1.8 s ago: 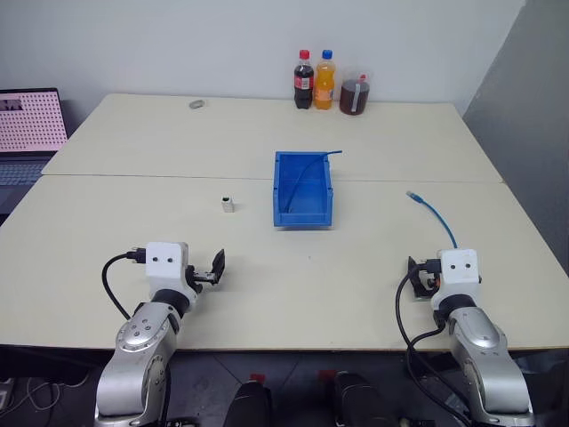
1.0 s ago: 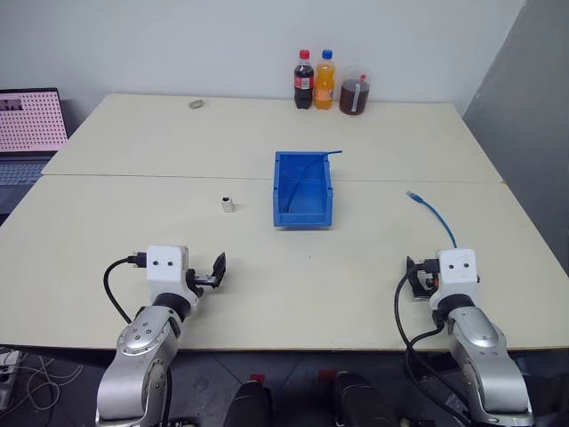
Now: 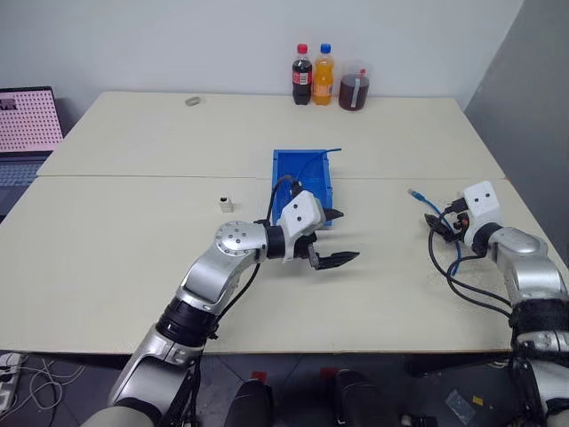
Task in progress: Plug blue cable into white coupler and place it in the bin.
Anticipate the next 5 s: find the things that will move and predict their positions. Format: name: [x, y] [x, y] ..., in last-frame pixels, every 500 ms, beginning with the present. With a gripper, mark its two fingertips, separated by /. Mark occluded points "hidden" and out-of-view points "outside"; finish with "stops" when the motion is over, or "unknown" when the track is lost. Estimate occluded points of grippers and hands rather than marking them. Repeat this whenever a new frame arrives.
blue ethernet cable: [445, 226] [445, 226] [447, 230] [385, 243] [334, 266] [321, 277] [322, 278] [321, 280] [326, 252] [370, 225] [390, 213]
left gripper: [344, 214]/[360, 254] [340, 217]/[356, 255] [334, 214]/[351, 252] [271, 245]/[293, 281] [226, 279]/[256, 308] [227, 260]/[252, 290] [241, 249]/[256, 276] [255, 266]/[260, 280] [272, 259]/[274, 265] [303, 254]/[306, 258] [314, 254]/[317, 257]
right gripper: [425, 214]/[459, 194] [426, 217]/[445, 207] [432, 219]/[439, 214] [365, 233]/[367, 229] [307, 263]/[309, 253] [304, 275]/[308, 250] [319, 275]/[328, 244] [332, 279]/[344, 249] [327, 270]/[343, 244] [317, 257]/[325, 242] [307, 250]/[311, 243]

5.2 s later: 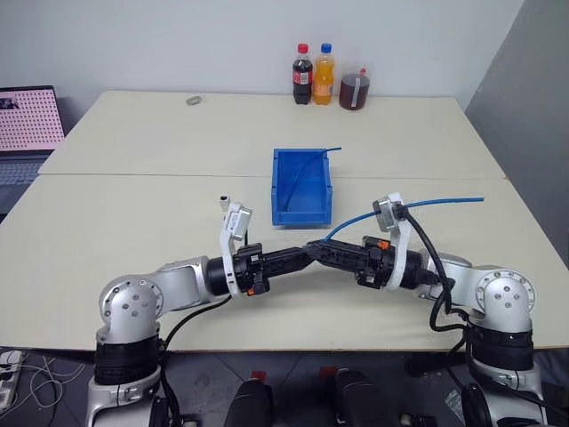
blue ethernet cable: [389, 211] [386, 212] [396, 205] [408, 197] [412, 194] [417, 192] [408, 197] [379, 208] [353, 217] [355, 225] [345, 222]
small white coupler: [228, 203] [228, 203] [228, 203] [228, 203] [228, 203] [231, 202] [237, 210] [272, 247] [300, 276] stops
left gripper: [313, 254]/[316, 256] [315, 252]/[317, 254] [261, 234]/[279, 238] [195, 210]/[230, 217] [218, 203]/[247, 207] [226, 202]/[242, 204] [233, 209]/[247, 213] [272, 244]/[281, 254] [302, 272]/[308, 286] stops
right gripper: [302, 248]/[307, 244] [308, 243]/[310, 240] [319, 237]/[322, 235] [333, 230]/[336, 227] [336, 228]/[339, 225] [340, 224]/[342, 221] [332, 230]/[335, 226] [313, 248]/[315, 242] [296, 262]/[298, 254] [294, 268]/[296, 259] [289, 268]/[290, 259]

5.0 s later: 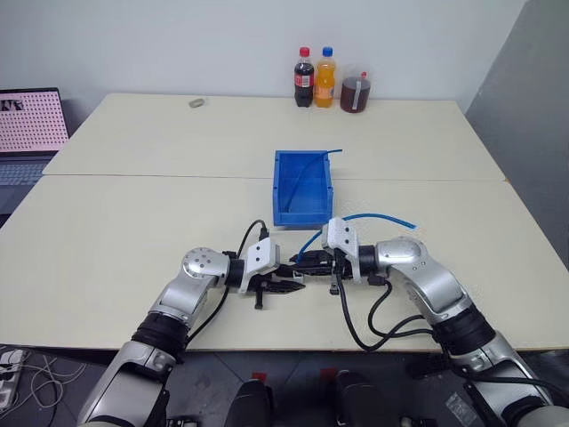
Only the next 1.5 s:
blue ethernet cable: [345, 222] [344, 219] [344, 181] [350, 127]
small white coupler: [298, 278] [297, 275] [295, 237] [298, 187]
left gripper: [300, 273]/[306, 286] [301, 267]/[306, 283] [282, 235]/[297, 258] [256, 203]/[286, 229]
right gripper: [289, 268]/[290, 259] [292, 271]/[292, 262] [293, 228]/[295, 221] [298, 167]/[301, 163]

